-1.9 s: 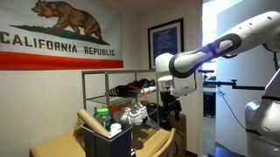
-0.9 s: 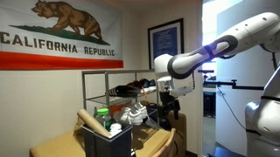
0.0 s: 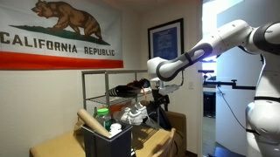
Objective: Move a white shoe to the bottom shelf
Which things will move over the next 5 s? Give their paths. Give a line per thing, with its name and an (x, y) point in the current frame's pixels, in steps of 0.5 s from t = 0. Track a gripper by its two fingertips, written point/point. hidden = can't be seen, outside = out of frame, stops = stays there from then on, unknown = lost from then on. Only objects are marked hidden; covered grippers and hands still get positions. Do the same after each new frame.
gripper: (166, 111)/(157, 116) (162, 110)/(153, 114) (155, 109)/(147, 113) (151, 107)/(143, 111) (151, 107)/(143, 110) (151, 107)/(143, 111) (147, 110)/(139, 113) (143, 108)/(136, 110) stops

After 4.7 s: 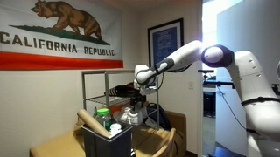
white sneaker: (130, 116) (130, 116) (130, 116) (130, 116) (130, 116) (130, 116) (131, 116) (132, 117) (134, 117) (138, 116) (141, 116)
gripper: (142, 108)/(134, 110) (142, 108)/(134, 110) (142, 108)/(134, 110) (142, 108)/(134, 110) (143, 108)/(135, 110) (146, 111)/(138, 114) (145, 113)/(139, 116) (143, 115)/(141, 116) (143, 115)/(142, 115) (146, 115)/(145, 115) (154, 112)/(153, 112)

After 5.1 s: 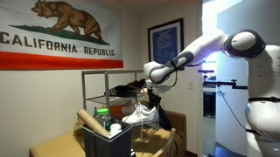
white sneaker: (142, 116) (151, 118) (157, 122) (156, 128) (151, 132) (146, 133) (140, 135) (136, 136) (134, 138) stops
gripper: (155, 111)/(155, 112) (165, 107)/(164, 108) (170, 111)/(169, 112) (168, 118)/(167, 119) (163, 123)/(162, 124) (158, 127)/(157, 128) (151, 129)/(150, 129) (147, 133)/(146, 133) (144, 135)/(143, 135) (145, 134)/(139, 135) (147, 130)/(137, 134)

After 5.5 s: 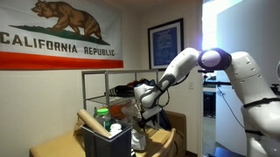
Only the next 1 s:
gripper: (154, 125)/(145, 131) (155, 115)/(147, 120) (152, 110)/(146, 114)

